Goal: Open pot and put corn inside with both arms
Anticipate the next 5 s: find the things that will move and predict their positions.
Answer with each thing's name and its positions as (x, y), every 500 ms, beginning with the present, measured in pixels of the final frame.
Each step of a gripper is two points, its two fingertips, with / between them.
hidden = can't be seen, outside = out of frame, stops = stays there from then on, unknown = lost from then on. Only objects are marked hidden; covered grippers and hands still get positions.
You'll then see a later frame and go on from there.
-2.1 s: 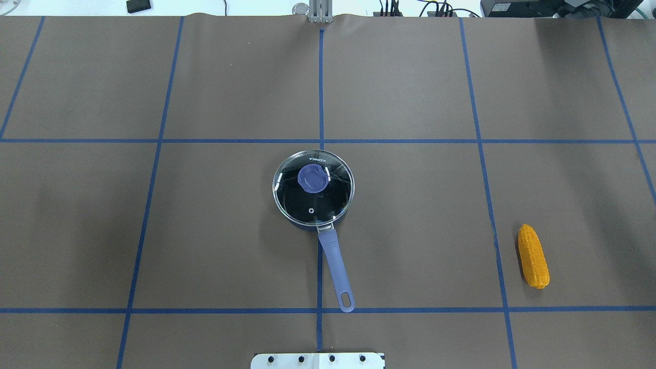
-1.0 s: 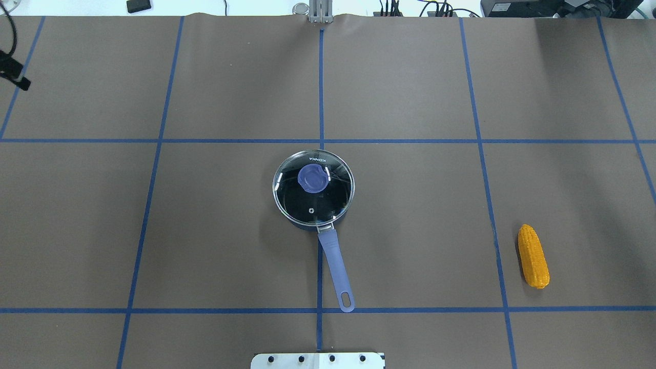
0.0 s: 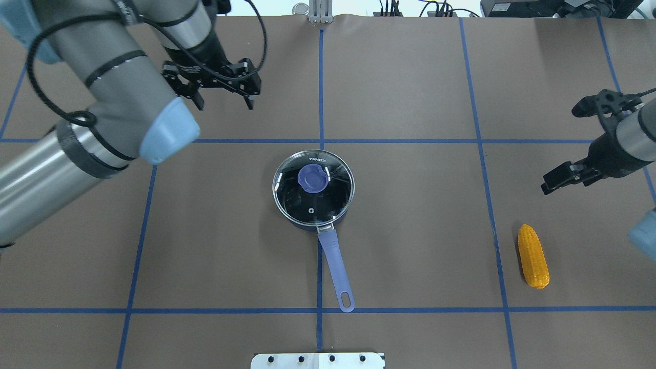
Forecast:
glass lid with blue knob: (314, 188) (314, 188) (314, 188) (314, 188) (314, 188) (313, 187) (314, 179) (296, 151) (251, 129) (195, 130) (145, 131)
yellow corn cob: (533, 256) (533, 256) (533, 256) (533, 256) (533, 256) (533, 256) (533, 256) (533, 256) (531, 254) (490, 215) (442, 181)
robot's left gripper: (200, 104)/(245, 104) (261, 129)/(305, 130) (282, 154)/(326, 157) (289, 166)/(331, 170) (294, 171)/(331, 174) (298, 175)/(329, 177) (300, 166)/(329, 167) (278, 134)/(309, 135) (212, 108)/(242, 113) (162, 109)/(189, 116) (131, 115)/(156, 125)
robot's right gripper: (548, 187)/(585, 179) (523, 217)/(561, 209) (524, 244)/(560, 233) (523, 255)/(559, 243) (521, 261)/(557, 248) (523, 271)/(559, 258) (523, 279)/(557, 265) (524, 282)/(552, 270) (526, 274)/(542, 268) (492, 237)/(509, 232) (436, 206)/(456, 202)

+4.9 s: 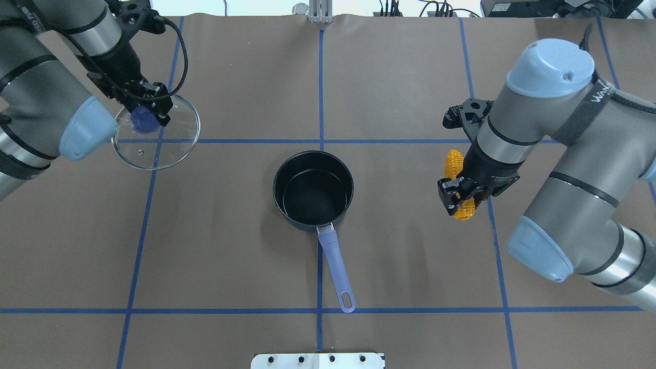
glass lid with blue knob: (156, 131) (120, 132) (101, 136) (93, 141) (86, 153) (84, 165) (90, 172) (96, 174) stops
yellow corn cob: (459, 186) (402, 169) (358, 167) (327, 181) (314, 194) stops
robot's left gripper: (140, 113)/(165, 122) (104, 113)/(128, 124) (82, 120)/(103, 131) (79, 123)/(99, 134) (66, 137)/(87, 147) (68, 152)/(88, 161) (73, 158)/(92, 167) (72, 157)/(94, 168) (60, 141)/(88, 154) outside/(14, 116) outside
robot's right gripper: (450, 211)/(469, 207) (397, 194)/(416, 190) (340, 193)/(359, 190) (314, 200)/(333, 197) (300, 186)/(341, 179) (317, 158)/(358, 152) (329, 156)/(369, 149) (337, 157)/(376, 148) (354, 141)/(392, 131) (431, 102)/(470, 95) (546, 61)/(590, 51)

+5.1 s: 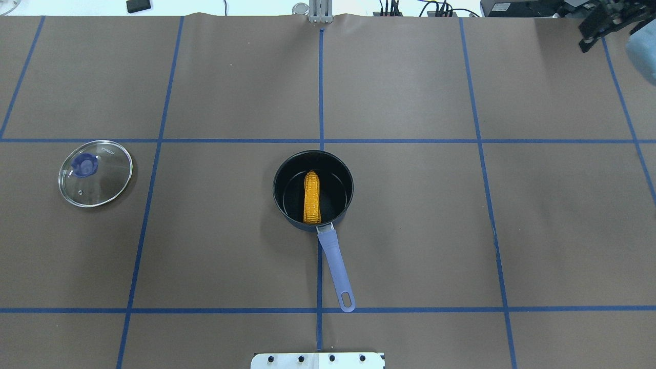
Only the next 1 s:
robot's right gripper: (582, 50)/(629, 39) outside outside

